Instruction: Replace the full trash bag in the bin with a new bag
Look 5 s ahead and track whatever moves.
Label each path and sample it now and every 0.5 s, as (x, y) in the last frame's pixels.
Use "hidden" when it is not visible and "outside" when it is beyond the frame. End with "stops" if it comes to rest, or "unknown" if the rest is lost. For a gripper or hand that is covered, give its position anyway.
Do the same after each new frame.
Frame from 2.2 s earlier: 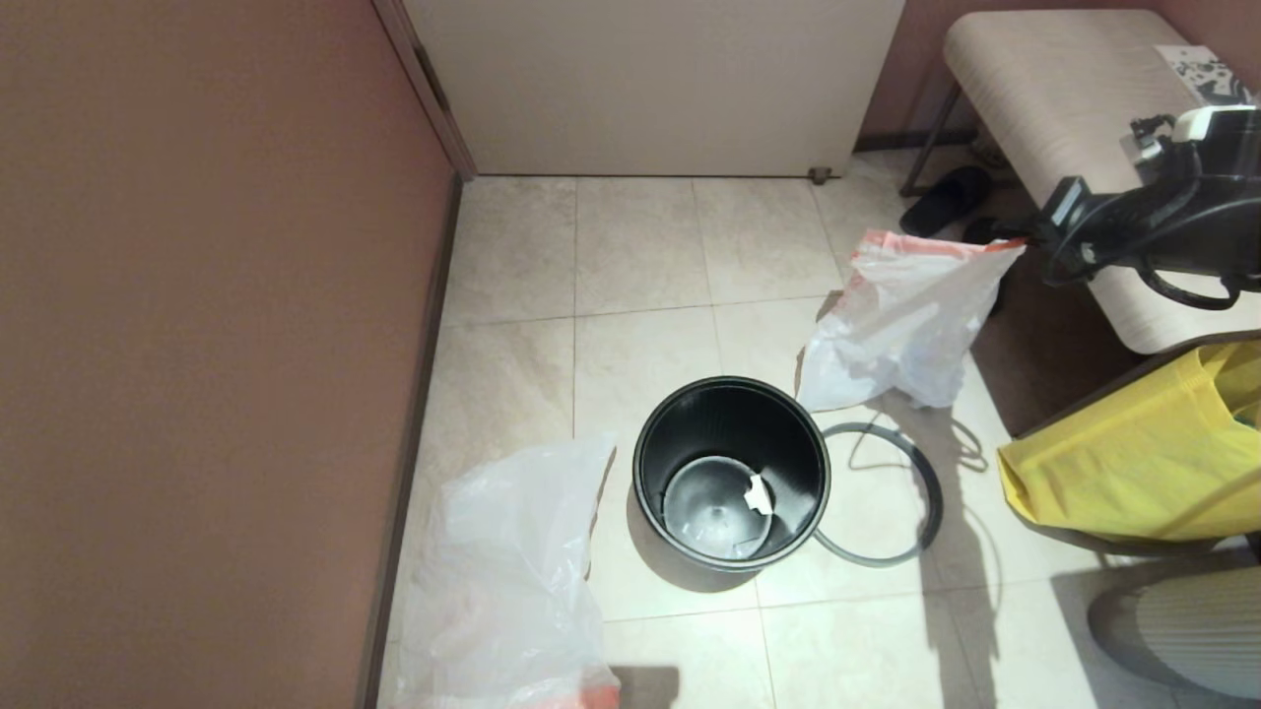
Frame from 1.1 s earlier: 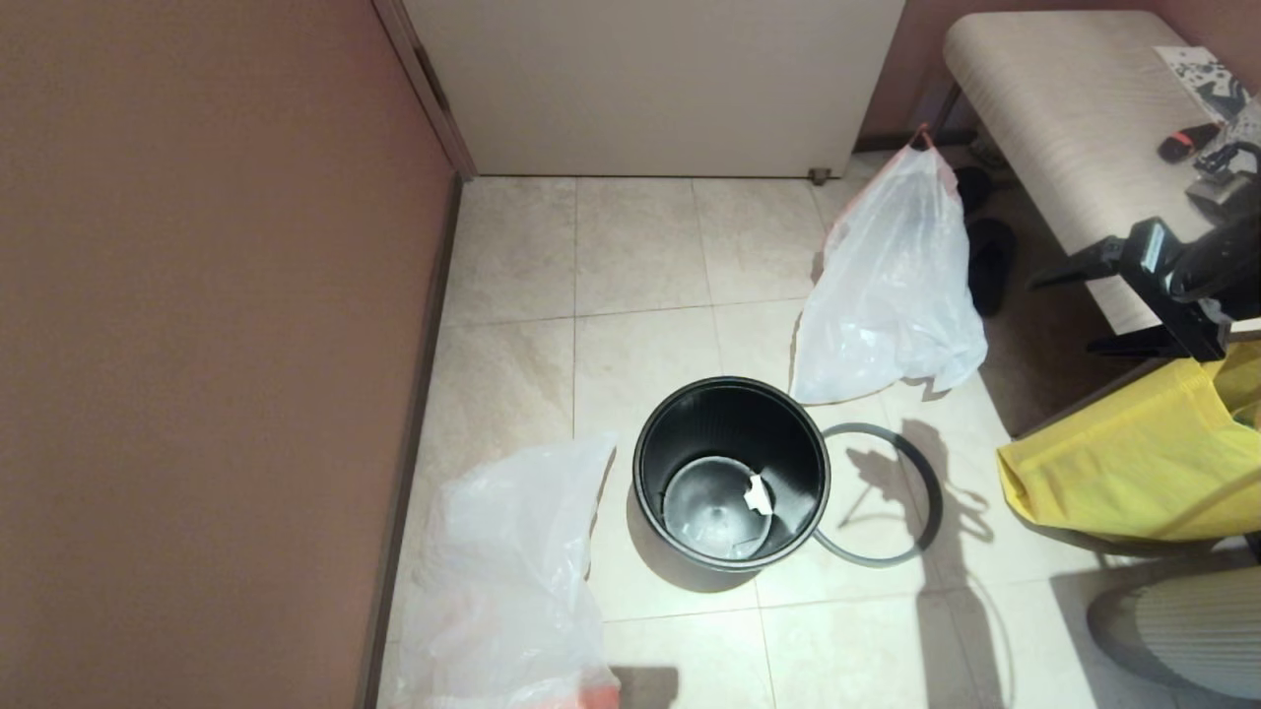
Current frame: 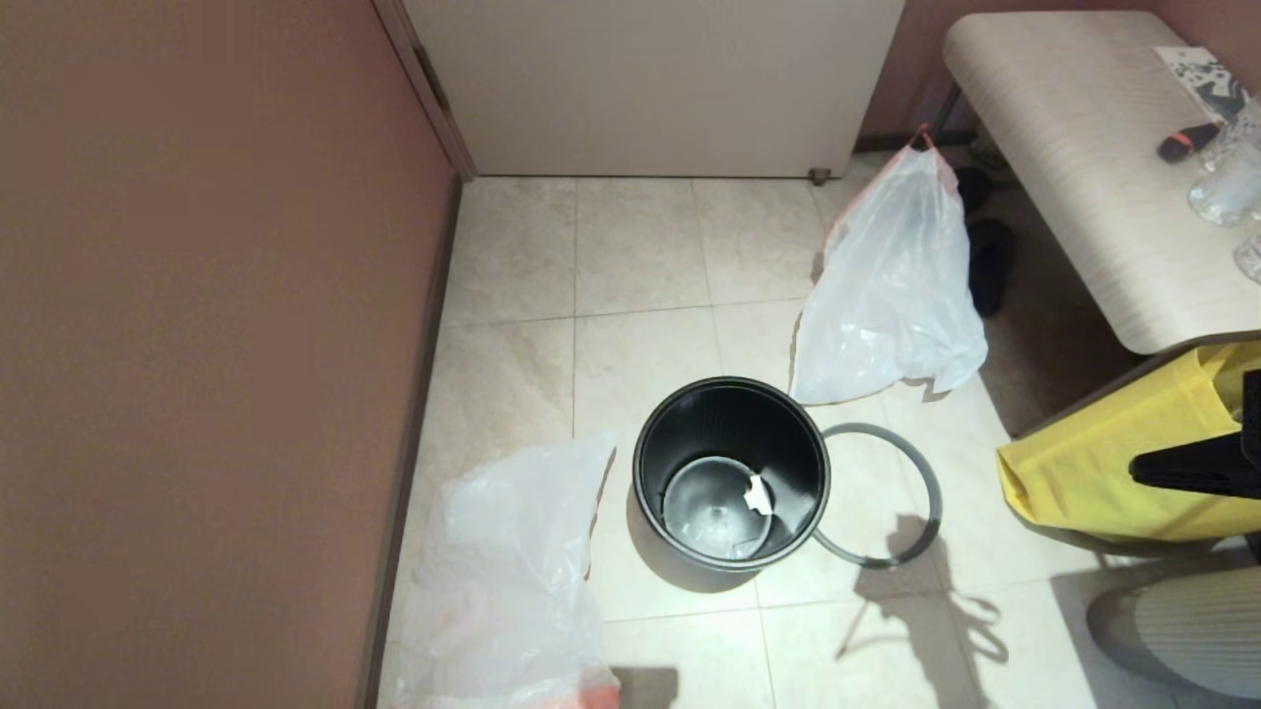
robot's left gripper: outside outside outside outside (125, 683) (301, 659) outside outside outside (481, 621) (550, 574)
robot's right gripper: (1192, 465) (965, 303) outside stops

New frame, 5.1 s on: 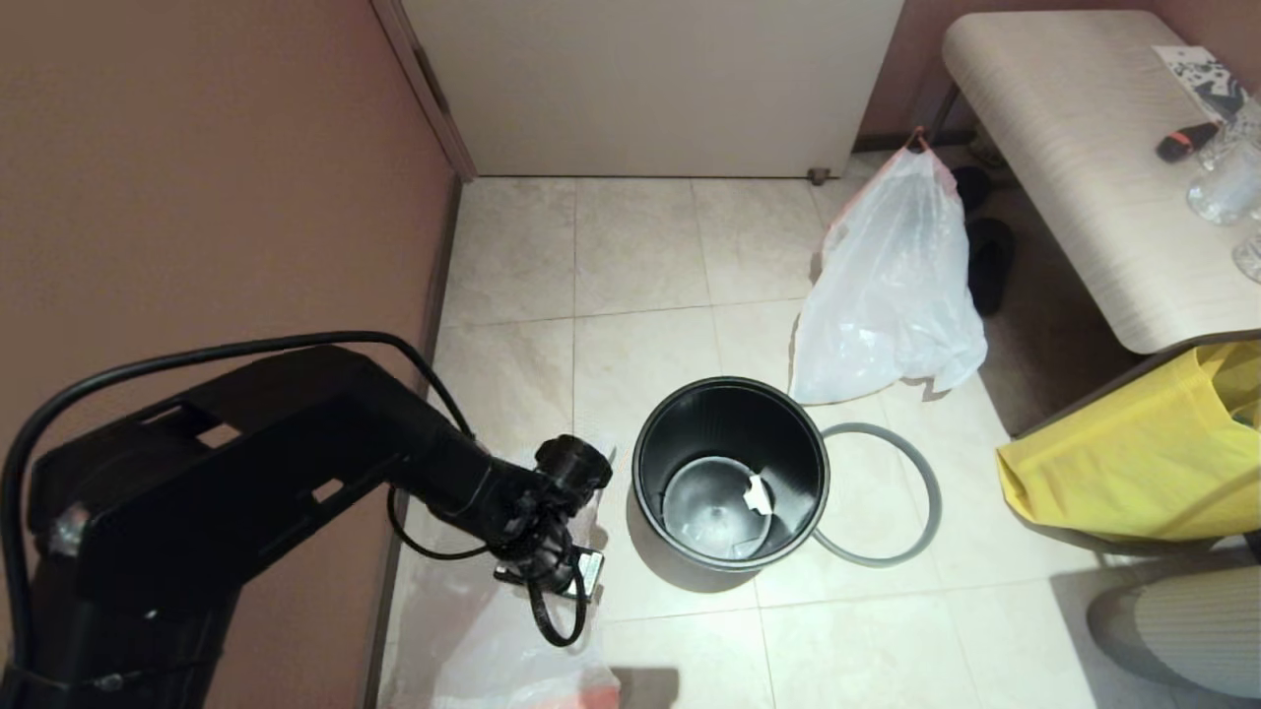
empty white drawstring bag: (506, 589) (506, 589) (506, 589) (506, 589) (510, 587) (509, 588) (508, 589) (507, 594) (511, 587) (518, 561) (517, 502)
robot's left gripper: (554, 581) (537, 619) (542, 610) (529, 605) (540, 592) (544, 578) (522, 588) (516, 600) (514, 606) (514, 559) (492, 493)

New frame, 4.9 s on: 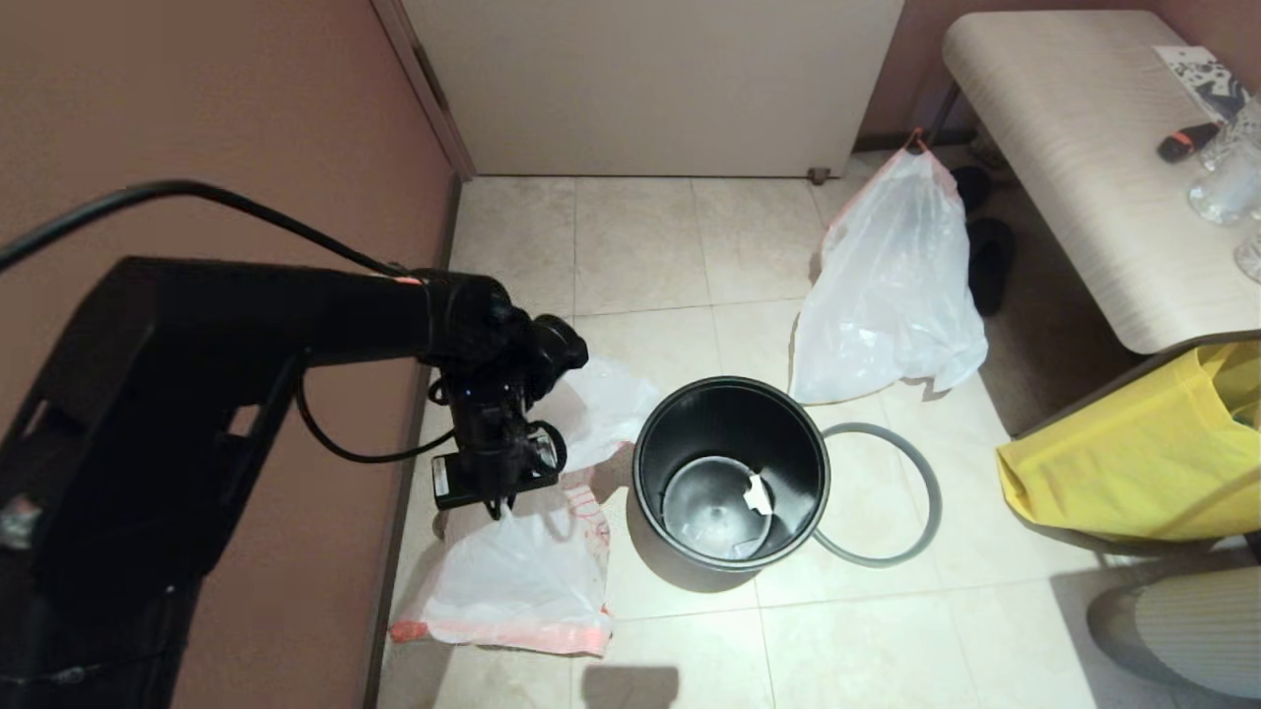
empty white drawstring bag: (518, 510) (511, 445) (520, 368) (531, 291) (518, 251) (497, 251) (479, 254) (471, 268) (451, 268) (440, 303) (430, 338)
robot's left gripper: (494, 502) (461, 439) (466, 371) (468, 311) (437, 267) (426, 253) (420, 247) (420, 249) (406, 242) (395, 248) (412, 295)
robot's right gripper: outside outside outside outside (922, 393) (768, 372) (701, 382) (658, 357) (650, 318) (663, 293) (651, 254)

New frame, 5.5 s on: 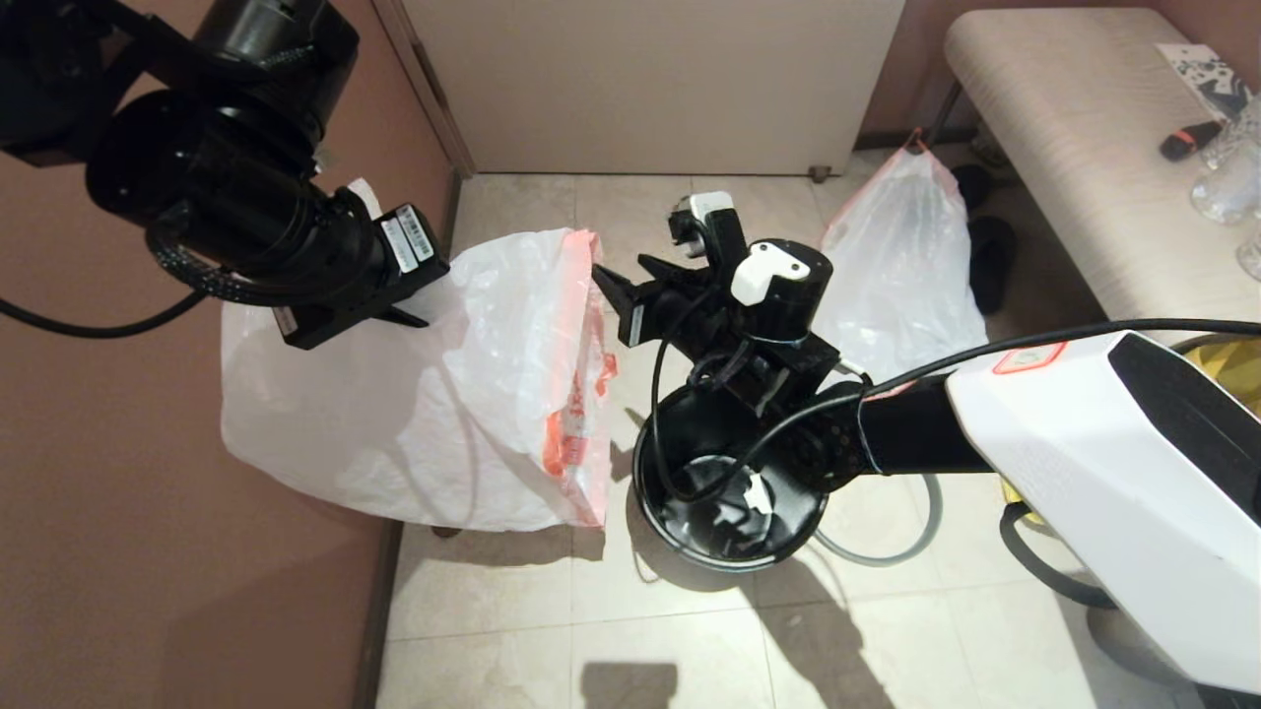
empty white drawstring bag: (420, 370) (436, 355) (452, 339) (463, 330) (463, 332) (432, 336) (413, 361) (434, 362) (444, 358) (450, 370) (470, 369)
robot's left gripper: (403, 305) (405, 307) (402, 306) (407, 305) (408, 304) (394, 304) (389, 300) (403, 305) (407, 309) (415, 316) (426, 318)
robot's right gripper: (635, 269) (652, 316) (688, 360) (695, 389) (649, 385) (621, 331) (643, 367) (629, 337) (603, 317) (610, 323) (618, 319)

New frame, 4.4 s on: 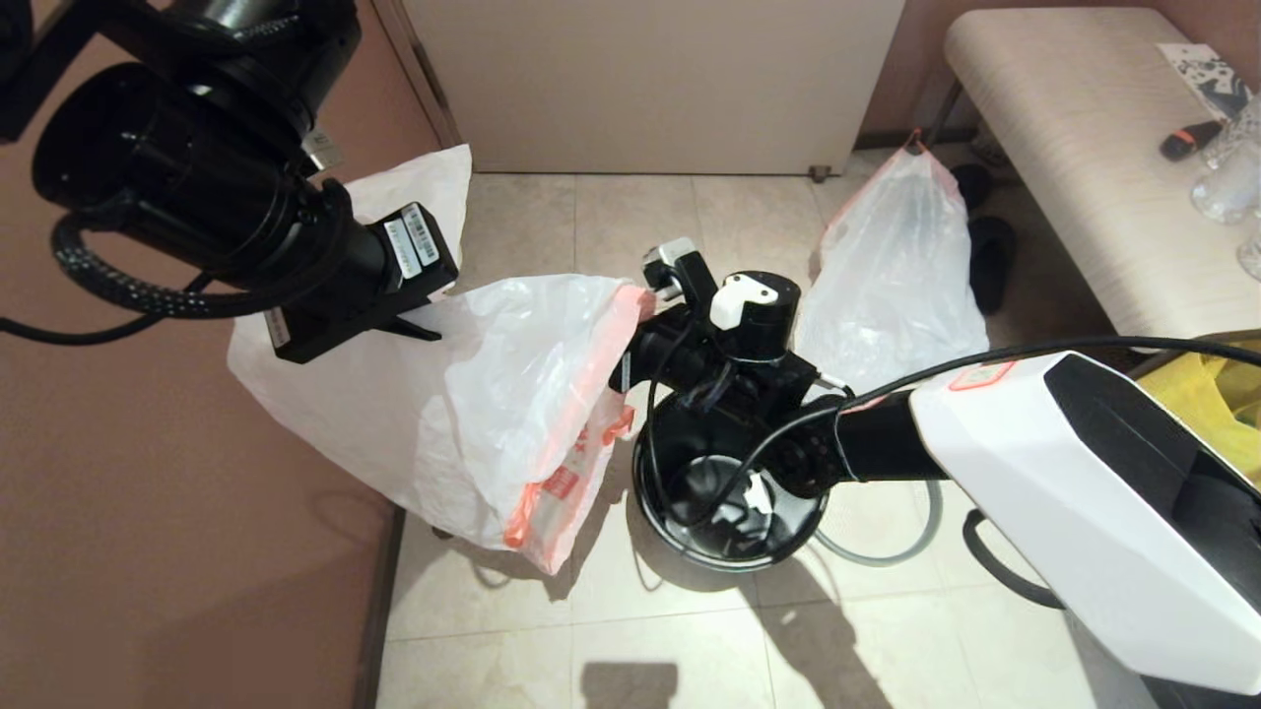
empty white drawstring bag: (447, 370) (462, 367) (513, 387) (624, 372) (773, 333) (895, 390) (928, 408) (888, 431) (845, 468) (828, 474) (822, 466)
robot's left gripper: (413, 315) (425, 318) (418, 303) (285, 296) (200, 422) (152, 474) (144, 534) (150, 557) (180, 560) (193, 561) (252, 533)
robot's right gripper: (607, 318) (615, 314) (640, 323) (733, 256) (850, 191) (935, 257) (997, 221) (961, 241) (904, 314) (865, 371) (853, 293)

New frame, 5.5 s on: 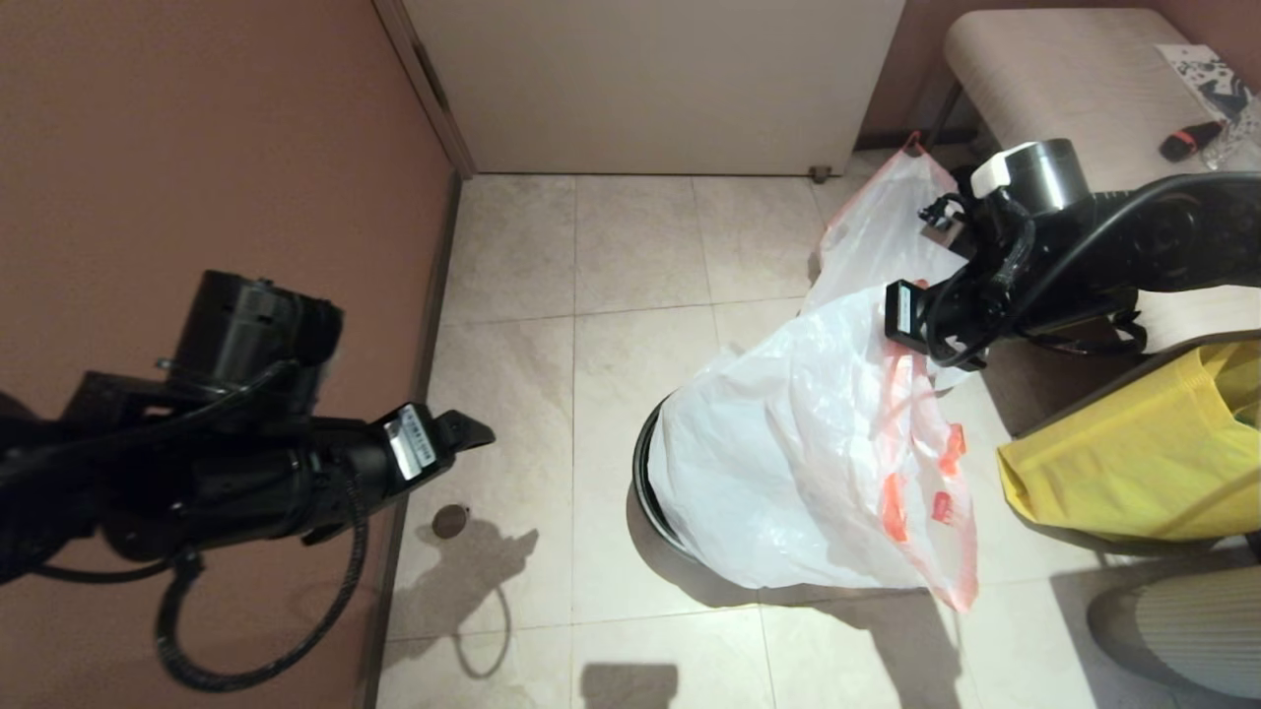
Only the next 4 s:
empty white drawstring bag: (816, 457) (817, 466) (818, 475) (823, 483) stops
robot's left gripper: (415, 465) (554, 333) (628, 326) (710, 413) (697, 461) (685, 454) (685, 381) (694, 376) (689, 362)
robot's right gripper: (883, 341) (903, 348) (906, 373) (909, 383) (910, 379) (911, 375) (922, 382) stops

